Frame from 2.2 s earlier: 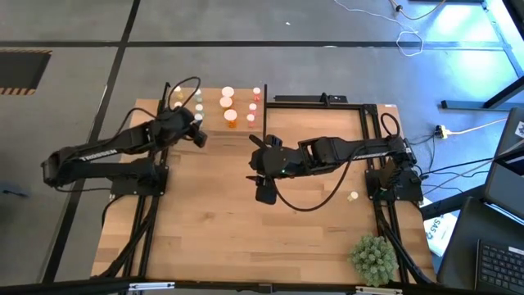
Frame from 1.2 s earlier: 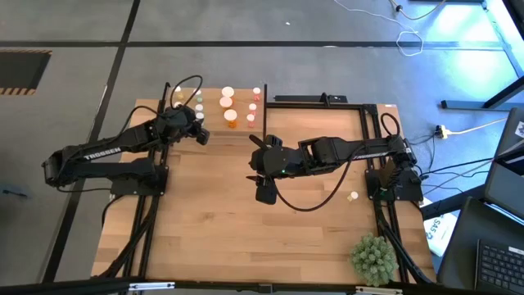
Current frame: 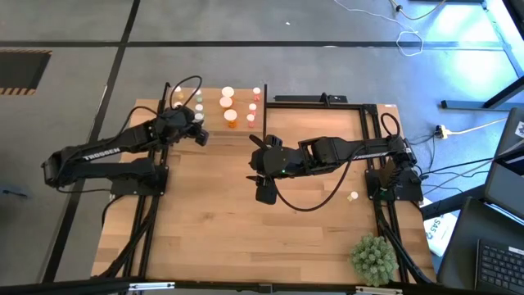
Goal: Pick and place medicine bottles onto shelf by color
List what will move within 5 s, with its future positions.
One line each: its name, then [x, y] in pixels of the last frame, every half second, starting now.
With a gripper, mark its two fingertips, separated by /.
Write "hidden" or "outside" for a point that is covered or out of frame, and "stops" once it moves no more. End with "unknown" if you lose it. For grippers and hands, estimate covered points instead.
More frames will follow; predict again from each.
robot's left gripper: [198, 116]/[204, 120] [196, 113]/[202, 118] [203, 121]/[207, 127] [208, 144]/[208, 152] [218, 177]/[216, 186] [234, 191]/[231, 201] [260, 193]/[258, 203] [268, 186]/[266, 196] stops
robot's right gripper: [247, 177]/[250, 164] [247, 177]/[250, 164] [253, 177]/[255, 164] [288, 189]/[291, 176] [316, 200]/[322, 188] [334, 209]/[344, 202] [349, 199]/[358, 195] [349, 199]/[358, 197] [352, 193]/[363, 193] stops

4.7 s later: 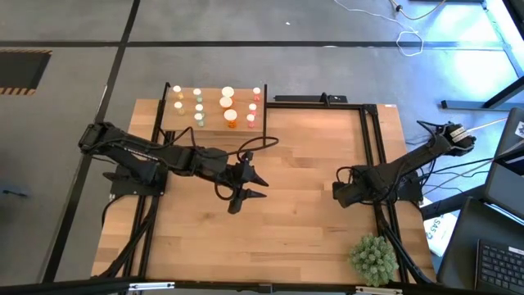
robot's right gripper: [349, 195]/[359, 196] [348, 197]/[359, 197] [347, 198]/[354, 198] [347, 198]/[354, 198] [337, 197]/[343, 196] [303, 186]/[307, 183] [283, 189]/[285, 185] [274, 192]/[276, 187] [273, 192]/[275, 187] [273, 192]/[275, 187] [273, 196]/[275, 191]

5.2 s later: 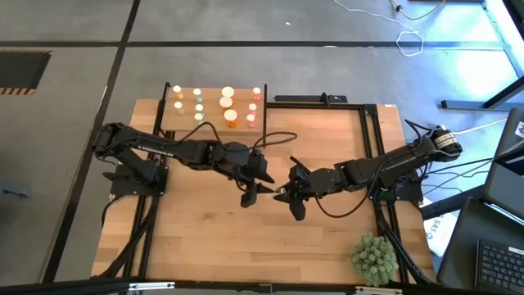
yellow medicine bottle with white cap: [278, 193] [278, 193] [277, 191] [277, 190] [277, 190] [277, 192] [277, 193] [272, 198] [265, 203] stops
robot's left gripper: [274, 184]/[274, 192] [270, 187]/[269, 195] [272, 186]/[272, 194] [274, 188]/[273, 195] [274, 188]/[274, 196] [274, 190]/[273, 197] [274, 191]/[273, 198] [275, 191]/[274, 198] [275, 190]/[274, 197] [257, 192]/[257, 199] [255, 202]/[252, 210]

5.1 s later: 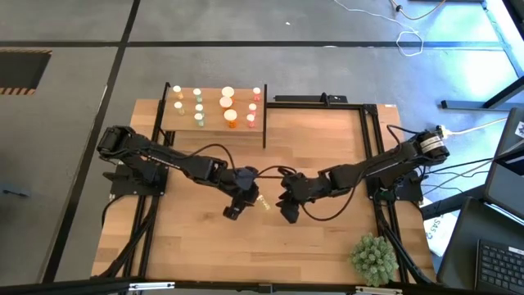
yellow medicine bottle with white cap: [264, 202] [264, 202] [264, 202] [263, 202] [262, 201] [261, 201] hidden hidden [219, 183] hidden hidden
robot's left gripper: [258, 199]/[254, 207] [262, 199]/[258, 206] [263, 198]/[258, 204] [263, 199]/[259, 206] [263, 198]/[259, 204] [260, 199]/[256, 205] [259, 200]/[256, 205] [251, 200]/[249, 204] [229, 191]/[228, 196] [196, 176]/[196, 181] [185, 173]/[186, 178]

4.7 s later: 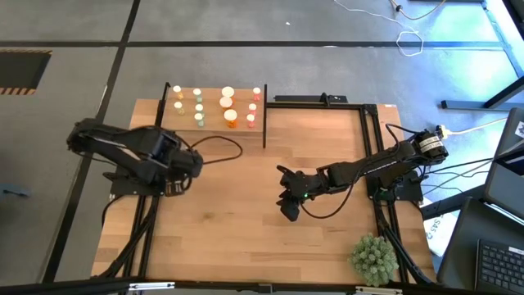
robot's left gripper: [182, 170]/[182, 175] [185, 175]/[186, 180] [187, 182]/[187, 187] [187, 195]/[188, 200] [178, 207]/[180, 211] [168, 213]/[170, 218] [174, 214]/[176, 219] stops
robot's right gripper: [277, 204]/[280, 197] [269, 202]/[271, 195] [254, 192]/[255, 184] stops

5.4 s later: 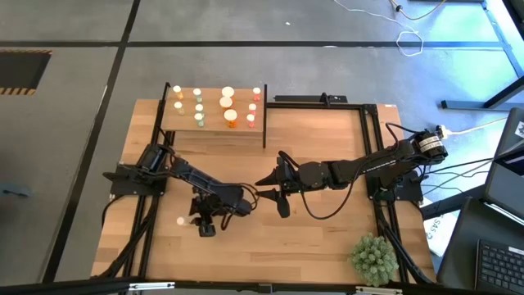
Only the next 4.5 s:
robot's left gripper: [184, 215]/[186, 222] [189, 209]/[191, 217] [178, 204]/[181, 212] [175, 219]/[176, 228] [181, 222]/[181, 230] [181, 221]/[182, 229] [180, 215]/[182, 223] [177, 210]/[180, 224] [177, 213]/[180, 226] [181, 214]/[183, 228]

